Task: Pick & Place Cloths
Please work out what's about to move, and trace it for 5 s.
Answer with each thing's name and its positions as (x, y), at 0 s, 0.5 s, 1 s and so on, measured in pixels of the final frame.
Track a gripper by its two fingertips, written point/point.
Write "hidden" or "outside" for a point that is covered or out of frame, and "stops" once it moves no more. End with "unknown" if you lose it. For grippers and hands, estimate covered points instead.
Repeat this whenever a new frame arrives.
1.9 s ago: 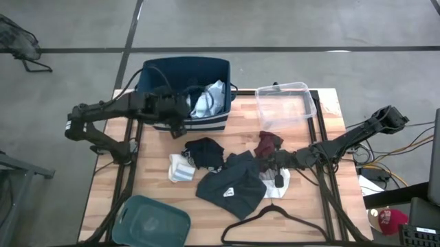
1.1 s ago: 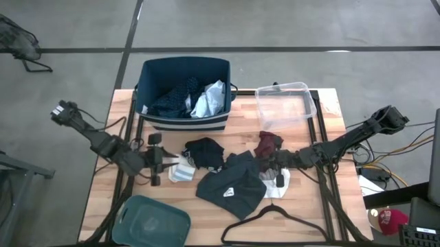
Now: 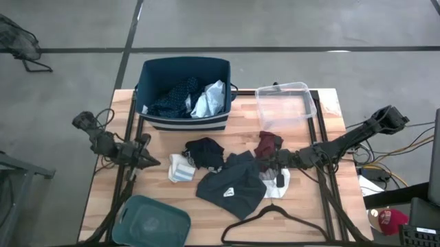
robot's left gripper: (161, 164)/(161, 164) (166, 165)/(166, 165) (169, 156)/(169, 156) (171, 155)/(171, 156) (171, 155)/(171, 156) stops
robot's right gripper: (256, 161)/(256, 161) (255, 160)/(255, 159) (254, 155)/(254, 154) (255, 155)/(255, 155) (255, 155)/(255, 155) (255, 155)/(255, 155) (255, 154)/(255, 154) (255, 155)/(255, 155) (251, 166)/(251, 165) (236, 179)/(236, 168) (233, 181)/(233, 171)

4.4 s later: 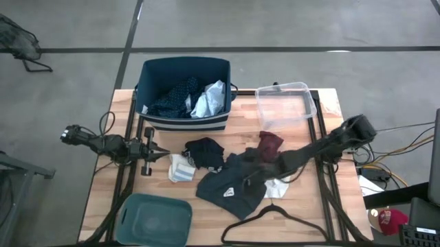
dark gray cloth with label: (232, 185) (234, 184) (235, 182) (236, 180) (240, 164) (249, 146) (262, 122) (272, 99) (276, 97) (277, 101) (276, 102)
robot's right gripper: (236, 178)/(236, 168) (233, 181)/(233, 171) (232, 177)/(232, 176) (237, 169)/(237, 169) (243, 151)/(243, 151) (253, 133)/(253, 133) (270, 101)/(270, 101) (283, 76)/(283, 76) (288, 82)/(289, 81) (285, 88)/(291, 84) (278, 88)/(289, 81)

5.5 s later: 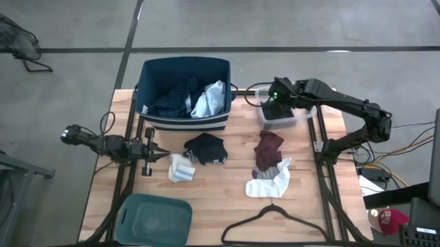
black cloth with patterned band: (205, 149) (205, 149) (205, 149) (205, 149) (204, 149) (208, 146) (221, 151) (230, 160) (242, 149) (260, 124) (278, 100)
robot's right gripper: (279, 101)/(289, 95) (262, 116)/(269, 109) (234, 150)/(237, 140) (218, 159)/(221, 148) (198, 159)/(200, 149) (202, 152)/(204, 146) (219, 156)/(220, 156) (228, 166)/(228, 165) (244, 150)/(244, 149) (266, 115)/(267, 114) (287, 87)/(287, 86)

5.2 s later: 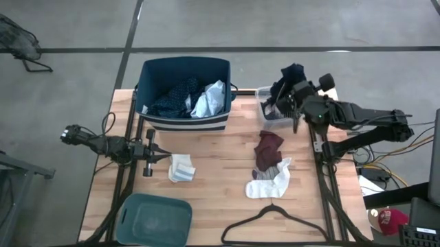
black cloth with patterned band: (285, 90) (283, 91) (276, 102) (276, 103) (274, 107) stops
maroon cloth: (268, 150) (268, 150) (268, 150) (268, 150) (268, 150) (268, 150) (268, 150) (268, 150) (266, 150) (263, 149) (260, 135)
robot's right gripper: (292, 77)/(293, 77) (284, 82)/(285, 81) (277, 91)/(278, 90) (280, 92)/(283, 88) (281, 101)/(290, 95) (273, 122)/(280, 115) (274, 144)/(280, 137) (269, 154)/(277, 145) (265, 158)/(271, 150) (263, 151)/(263, 151) (263, 134)/(263, 134)

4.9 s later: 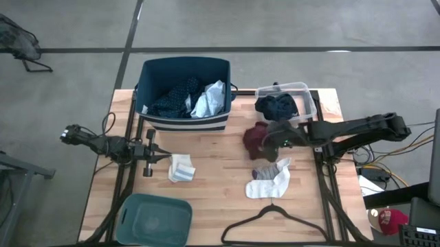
maroon cloth: (258, 140) (269, 116) (279, 105) (286, 101) stops
robot's right gripper: (261, 140)/(261, 140) (272, 114)/(272, 114) (286, 93)/(287, 93) (297, 86)/(298, 86) (287, 98)/(288, 98) (287, 98)/(287, 98) (289, 95)/(294, 92) (283, 98)/(295, 92) (259, 121)/(268, 110) (248, 143)/(252, 133) (244, 144)/(244, 143)

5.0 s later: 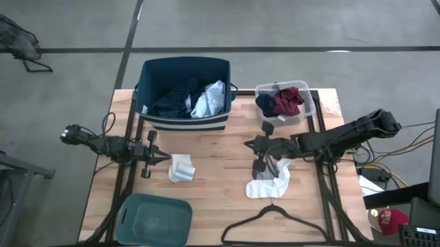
white sock with blue stripes: (181, 168) (181, 168) (181, 168) (181, 168) (181, 168) (183, 168) (185, 168) (185, 165) (170, 186) (166, 205) (166, 216)
robot's left gripper: (172, 157)/(171, 158) (169, 153)/(169, 155) (163, 143)/(162, 144) (180, 147)/(181, 148) (184, 160)/(186, 163) (180, 163)/(184, 172) (186, 170)/(187, 170) (183, 162)/(183, 163) (170, 179)/(170, 180) (161, 206)/(161, 208) (163, 213)/(165, 217)
robot's right gripper: (244, 144)/(244, 143) (242, 151)/(242, 151) (243, 151)/(243, 151) (253, 142)/(253, 142) (263, 138)/(263, 138) (260, 141)/(260, 141) (257, 142)/(257, 142) (255, 144)/(255, 144) stops

